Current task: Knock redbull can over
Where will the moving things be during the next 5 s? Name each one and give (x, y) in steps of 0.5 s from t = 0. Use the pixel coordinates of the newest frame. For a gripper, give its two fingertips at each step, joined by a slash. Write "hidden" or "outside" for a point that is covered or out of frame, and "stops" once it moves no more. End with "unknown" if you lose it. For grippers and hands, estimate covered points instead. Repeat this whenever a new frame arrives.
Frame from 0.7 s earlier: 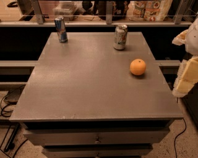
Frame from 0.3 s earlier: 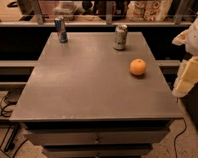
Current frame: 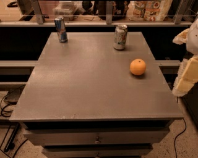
robot gripper: (176, 94)/(174, 41) (159, 82)/(164, 36) (141, 71)/(152, 30) (122, 61)/(140, 23) (104, 51)/(127, 17) (85, 47)/(108, 17) (70, 44)/(94, 18) (62, 42)/(85, 19) (57, 40)/(79, 22) (51, 37)/(71, 23) (46, 35)/(66, 23)

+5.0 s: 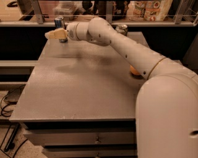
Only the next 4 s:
blue and silver Red Bull can: (61, 30) (61, 30) (61, 30) (61, 30) (62, 30) (63, 30) (66, 34) (70, 40) (73, 50)
robot gripper: (46, 35)/(66, 23) (45, 35)/(62, 23) (45, 35)/(61, 24) (49, 33)/(60, 25) (54, 32)/(61, 27) (56, 32)/(62, 27) (61, 38)/(66, 31) (67, 46)/(71, 38) (71, 56)/(74, 47)

